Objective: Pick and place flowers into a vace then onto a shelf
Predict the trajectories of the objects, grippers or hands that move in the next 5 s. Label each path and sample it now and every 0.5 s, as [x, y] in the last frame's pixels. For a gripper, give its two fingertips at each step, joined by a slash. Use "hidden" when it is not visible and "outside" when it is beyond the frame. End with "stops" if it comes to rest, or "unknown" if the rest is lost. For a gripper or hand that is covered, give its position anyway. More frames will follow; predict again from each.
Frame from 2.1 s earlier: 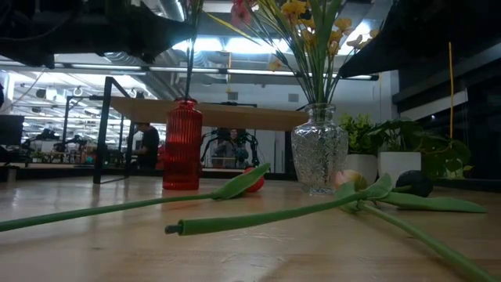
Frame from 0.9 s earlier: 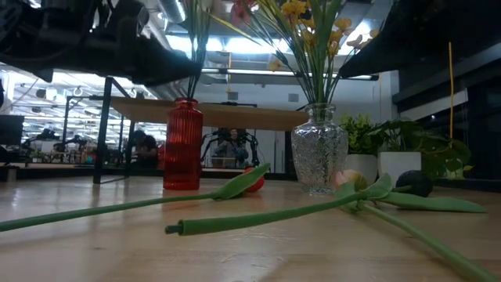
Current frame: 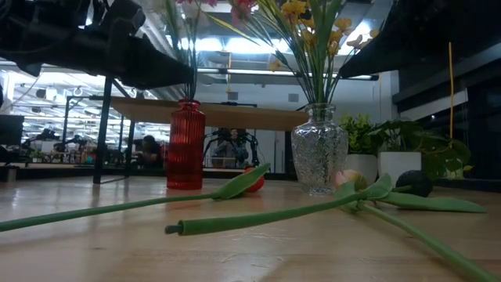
robot's left gripper: [191, 76]/[192, 72] [177, 76]/[178, 72] [161, 71]/[160, 68] [154, 51]/[147, 44] [104, 62]/[97, 57] [76, 91]/[76, 91] [78, 88]/[77, 88] [139, 90]/[139, 90] [181, 147]/[186, 146] [199, 149]/[211, 146] [194, 191]/[206, 193]
robot's right gripper: [341, 70]/[340, 70] [340, 70]/[340, 70] [340, 70]/[340, 70] [340, 69]/[340, 70] [341, 38]/[340, 39] [354, 7]/[353, 10] [358, 17]/[357, 20] [359, 20]/[358, 23] [365, 43]/[364, 45] [376, 77]/[375, 78] [375, 75]/[374, 76]

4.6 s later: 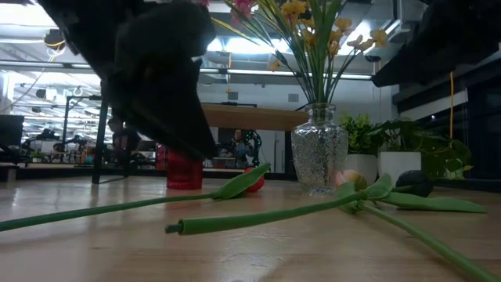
red tulip: [153, 200] [154, 198] [157, 196] [149, 178] [78, 96] [21, 29] [19, 24] [16, 18] hidden hidden hidden
robot's left gripper: [199, 154]/[211, 152] [192, 193]/[204, 195] [166, 206]/[167, 207] [133, 184]/[133, 184] [102, 61]/[102, 61] [74, 2]/[74, 1] outside outside outside outside outside
robot's right gripper: [376, 77]/[375, 78] [375, 75]/[374, 76] [375, 75]/[374, 76] [375, 75]/[374, 76] [375, 74]/[374, 75] [374, 73]/[373, 74] [374, 73]/[373, 74] [370, 74]/[369, 75] [358, 78]/[358, 79] stops

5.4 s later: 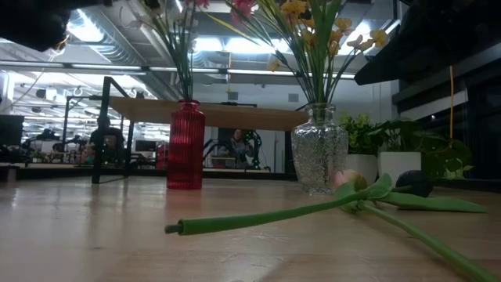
red ribbed glass vase: [186, 145] [186, 145] [186, 145] [186, 145] [186, 145] [186, 145] [186, 145] [186, 145] [182, 145] [178, 145] [171, 144]
red tulip: [190, 20] [196, 30] [192, 31] [193, 30] [197, 31] [202, 38] [204, 41] [203, 45] [206, 53] [199, 60] [192, 67]
robot's left gripper: outside outside outside outside outside outside outside [215, 19]/[215, 19] [211, 35]/[211, 35] [206, 46]/[206, 46] [201, 50]/[201, 50]

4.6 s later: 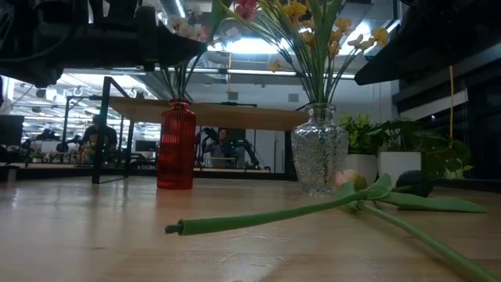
red ribbed glass vase: [177, 145] [169, 144] [166, 144] stops
white and pink flower bunch: [181, 85] [172, 84] [168, 84] stops
red tulip: [197, 61] [191, 69] [186, 75] [182, 80] stops
robot's left gripper: [206, 46]/[206, 46] [201, 50]/[201, 50] [195, 60]/[196, 60] [185, 62]/[191, 62] [174, 50]/[182, 51] [151, 3]/[157, 2] outside outside [95, 0]/outside [130, 28]/[129, 28] [109, 56]/[109, 56]
robot's right gripper: [357, 75]/[356, 76] [357, 75]/[356, 77] [357, 75]/[356, 76] [357, 75]/[356, 77] [357, 75]/[356, 77] [357, 75]/[357, 76] [358, 30]/[358, 31] [376, 8]/[375, 8] [434, 93]/[434, 93] [403, 20]/[403, 20] [357, 90]/[358, 91]

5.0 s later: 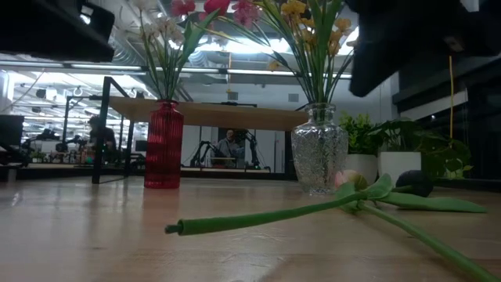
black tulip: [321, 205] [321, 205] [321, 205] [321, 205] [321, 205] [321, 205] [323, 206] [352, 212] [405, 214] [426, 190] [424, 183]
pink and yellow tulip: [399, 219] [399, 219] [399, 219] [399, 219] [399, 219] [399, 219] [400, 219] [404, 216] [409, 207] [413, 193] [414, 190]
robot's left gripper: [109, 56]/[109, 56] [76, 78]/[75, 78] [59, 88]/[59, 88] [59, 92]/[58, 92] [59, 92]/[57, 92] [47, 92]/[46, 92] [33, 89]/[33, 89] [26, 87]/[24, 87] stops
robot's right gripper: [357, 90]/[358, 91] [354, 96]/[356, 97] [342, 92]/[374, 107] [340, 144]/[399, 163] [321, 166]/[375, 186] [329, 177]/[385, 198] [338, 197]/[386, 213] [357, 204]/[389, 213] [369, 209]/[380, 212] [406, 181]/[411, 182] [411, 173]/[415, 174]

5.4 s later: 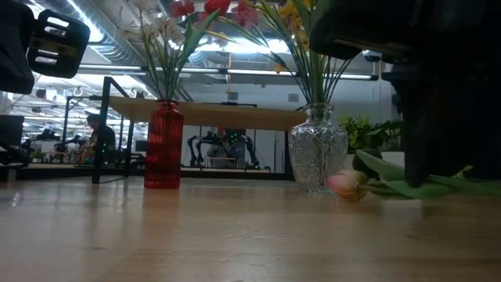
black tulip: [423, 177] [433, 199] [435, 204] stops
pink and yellow tulip: [415, 187] [415, 204] [415, 208] stops
robot's right gripper: [412, 182]/[424, 184] [403, 180]/[434, 186] [406, 184]/[441, 190] [401, 216]/[436, 223] [401, 207]/[435, 213] [395, 200]/[427, 207] [396, 186]/[428, 193] [382, 186]/[411, 192] [392, 187]/[421, 191] [385, 189]/[415, 194] [397, 208]/[423, 211]

